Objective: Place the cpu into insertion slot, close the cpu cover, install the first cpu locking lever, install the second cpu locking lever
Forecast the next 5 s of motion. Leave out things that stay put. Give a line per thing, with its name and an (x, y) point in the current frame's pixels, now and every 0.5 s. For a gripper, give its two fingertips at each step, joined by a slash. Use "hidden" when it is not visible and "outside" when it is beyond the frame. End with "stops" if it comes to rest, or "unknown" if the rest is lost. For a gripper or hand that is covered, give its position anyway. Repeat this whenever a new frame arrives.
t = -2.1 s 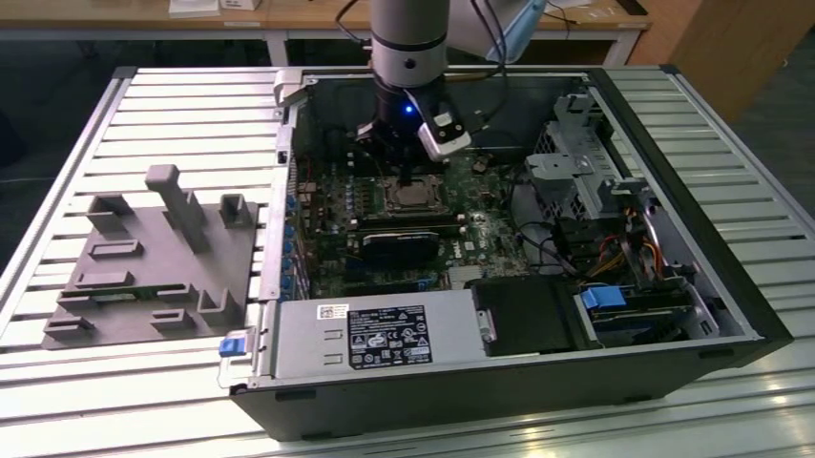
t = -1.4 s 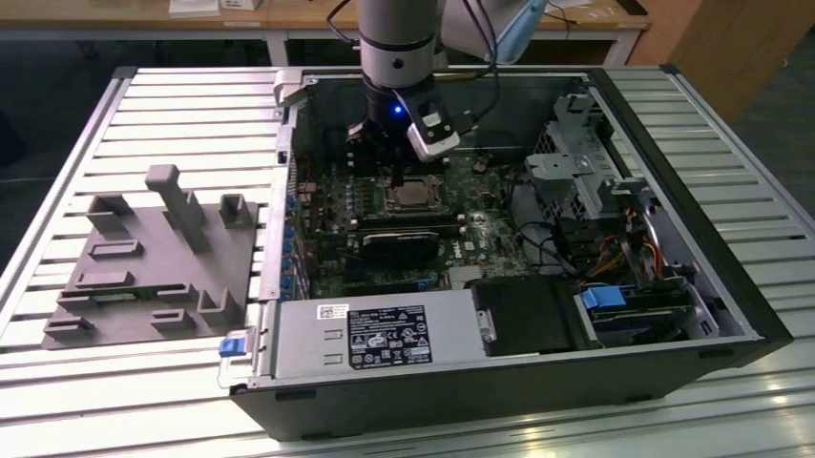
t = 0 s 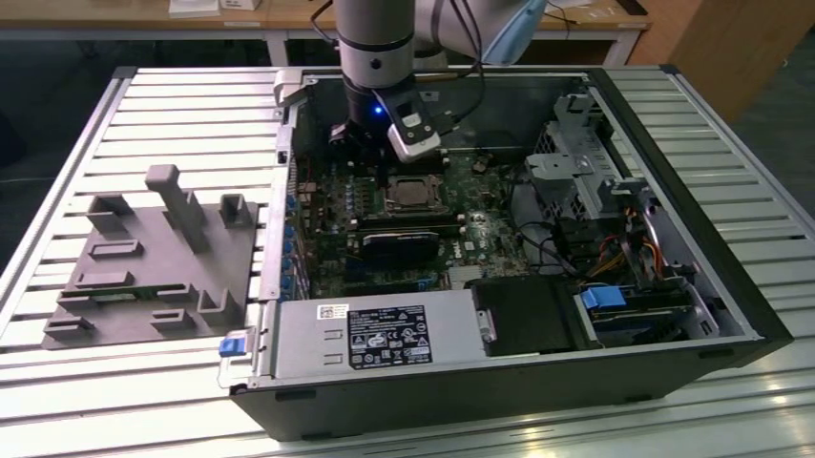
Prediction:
gripper: (386, 188)/(386, 188) (382, 188)/(381, 188) (379, 188)/(379, 188) (379, 186)/(379, 186) (379, 184)/(379, 184) (378, 184)/(378, 184) (375, 182)/(375, 182) (373, 179)/(373, 179) (372, 174)/(372, 174) (370, 169)/(370, 169) (369, 165)/(368, 165)

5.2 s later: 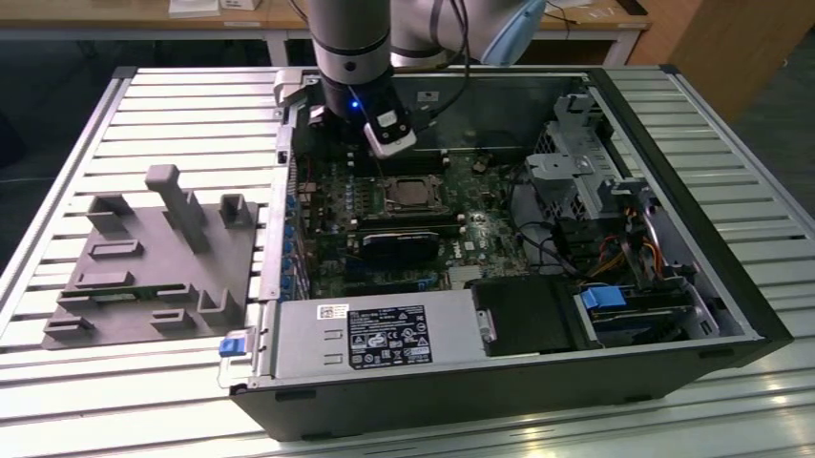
metal cpu locking lever: (378, 165) (378, 165) (381, 164) (391, 166) (405, 168) stops
gripper: (368, 163)/(368, 163) (368, 162)/(368, 162) (373, 162)/(373, 162) (382, 162)/(381, 162) (391, 161)/(391, 161) (398, 161)/(398, 161) (400, 161)/(400, 161) (400, 161)/(400, 161) (405, 161)/(405, 161) (411, 160)/(411, 160) (416, 161)/(416, 161)

